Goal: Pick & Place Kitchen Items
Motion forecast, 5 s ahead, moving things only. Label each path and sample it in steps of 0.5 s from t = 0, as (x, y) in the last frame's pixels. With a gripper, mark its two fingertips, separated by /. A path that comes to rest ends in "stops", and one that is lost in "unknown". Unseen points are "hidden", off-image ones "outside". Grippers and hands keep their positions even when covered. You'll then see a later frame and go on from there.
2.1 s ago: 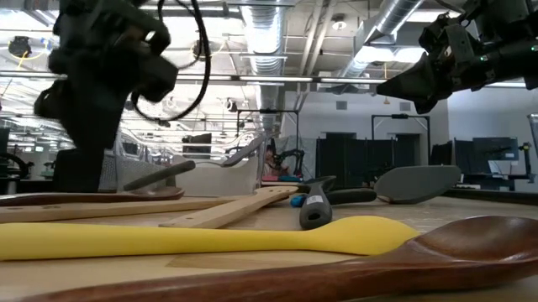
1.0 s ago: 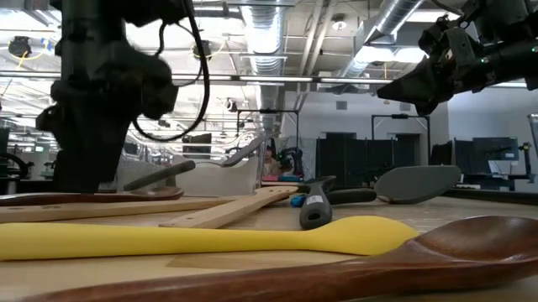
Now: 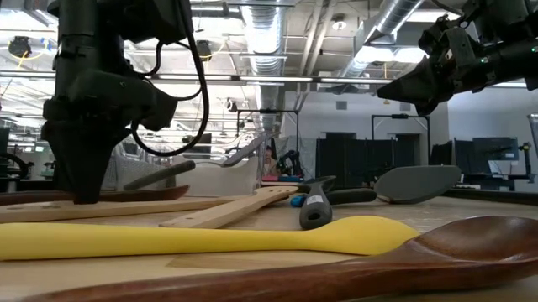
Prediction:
dark wooden spoon: (92, 196) (121, 143) (164, 66) (202, 38) (236, 44) (252, 38) (252, 38) (252, 38) (253, 38) (255, 40) (279, 39)
robot's left gripper: (85, 216)/(86, 216) (128, 153)/(129, 153) (176, 66)/(176, 65) (200, 40)/(201, 40) (237, 59)/(237, 59) (254, 45)/(254, 44) (254, 43)/(255, 43) (254, 43)/(255, 43) (257, 40)/(258, 40) stops
robot's right gripper: (377, 93)/(377, 93) (377, 93)/(377, 93) (376, 91)/(376, 91) (376, 89)/(376, 89) (374, 61)/(374, 61) (356, 29)/(355, 35) (289, 23)/(295, 38) (254, 19)/(263, 34) (252, 11)/(255, 20) (253, 14)/(254, 17) (263, 12)/(264, 15)

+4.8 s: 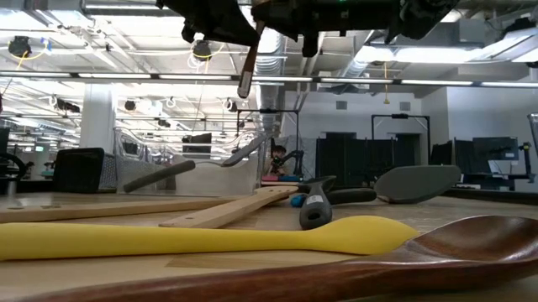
dark wooden spoon: (256, 40) (314, 37) (373, 34) (425, 35) (476, 30) (506, 15) (528, 8) hidden hidden hidden hidden
robot's left gripper: (256, 42)/(259, 40) (244, 34)/(251, 30) (228, 38)/(236, 34) (215, 75)/(222, 73) (209, 87)/(216, 86) (210, 87)/(217, 85) (210, 86)/(218, 84) stops
robot's right gripper: (255, 13)/(256, 16) (291, 24)/(292, 27) (365, 15)/(366, 17) (410, 33)/(412, 36) (451, 29)/(454, 32) (509, 22)/(511, 26) outside outside outside outside outside

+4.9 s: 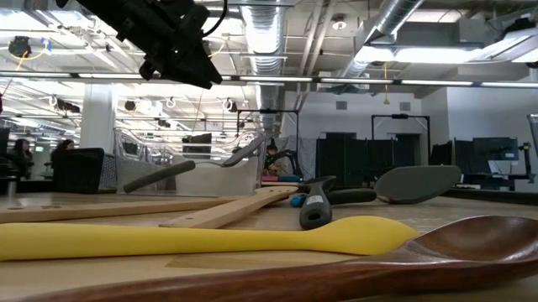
robot's right gripper: outside outside outside (441, 20)/(441, 20) (384, 35)/(384, 35) (358, 74)/(358, 74) (337, 76)/(337, 76) (334, 122)/(334, 122) (327, 139)/(327, 139) (328, 150)/(329, 151) (330, 180)/(340, 189)

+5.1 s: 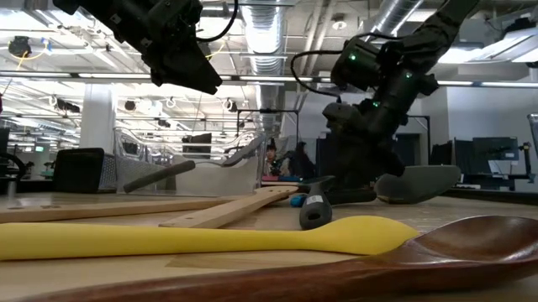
robot's right gripper: (330, 183)/(342, 192) (320, 166)/(331, 177) (319, 164)/(330, 176) (318, 165)/(329, 176) (318, 166)/(329, 176) (318, 167)/(330, 177) (318, 167)/(330, 177) (317, 166)/(329, 176) (317, 166)/(330, 176) (323, 175)/(337, 185) (303, 189)/(318, 201)

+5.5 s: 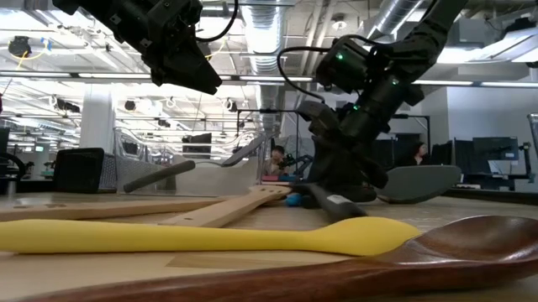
dark grey serving spoon: (331, 201) (349, 167) (371, 130) (409, 82) (454, 45) (494, 31) (512, 43) (529, 61) hidden hidden hidden
robot's left gripper: (216, 91)/(220, 85) (216, 91)/(220, 85) (216, 91)/(220, 85) (209, 104)/(213, 99) (202, 116)/(207, 111) (205, 113)/(209, 108) (217, 99)/(222, 90) (219, 95)/(224, 87) stops
robot's right gripper: (307, 192)/(312, 195) (305, 161)/(306, 162) (311, 96)/(311, 97) (355, 67)/(355, 67) (402, 42)/(403, 42) (450, 40)/(450, 41) (498, 62)/(498, 62) (536, 66)/(536, 66) outside outside outside

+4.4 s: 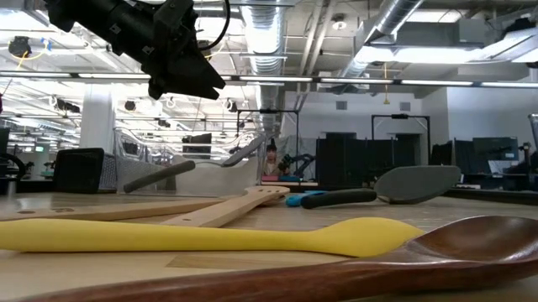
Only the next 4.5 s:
robot's right gripper: outside outside (536, 53)/outside (478, 48)/(477, 52) (437, 36)/(437, 36) (401, 31)/(401, 31) (380, 19)/(380, 19) (368, 22)/(368, 22) (359, 56)/(359, 56) (359, 77)/(359, 77)

